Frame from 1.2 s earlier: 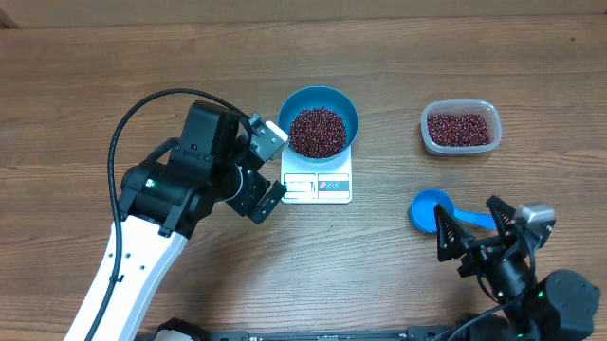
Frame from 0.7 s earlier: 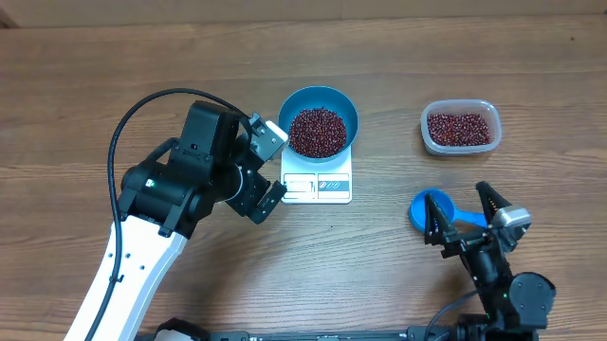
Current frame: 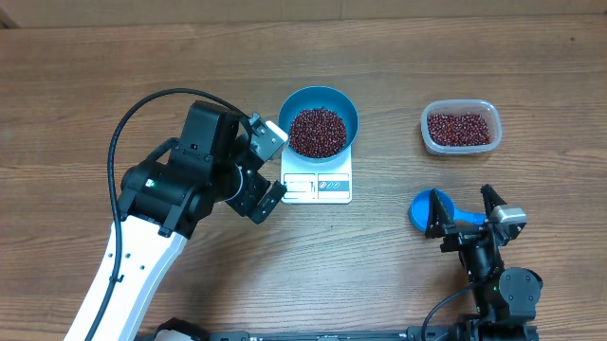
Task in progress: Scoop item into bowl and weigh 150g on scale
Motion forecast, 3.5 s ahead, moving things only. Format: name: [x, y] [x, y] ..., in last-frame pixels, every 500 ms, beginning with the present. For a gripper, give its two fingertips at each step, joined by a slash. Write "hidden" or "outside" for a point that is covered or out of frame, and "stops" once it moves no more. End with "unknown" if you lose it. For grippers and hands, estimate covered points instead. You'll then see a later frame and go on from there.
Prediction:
robot's left gripper: [240, 156]/[280, 191] [240, 156]/[280, 191] [217, 131]/[265, 163] [167, 182]/[222, 195] [164, 196]/[217, 202] stops

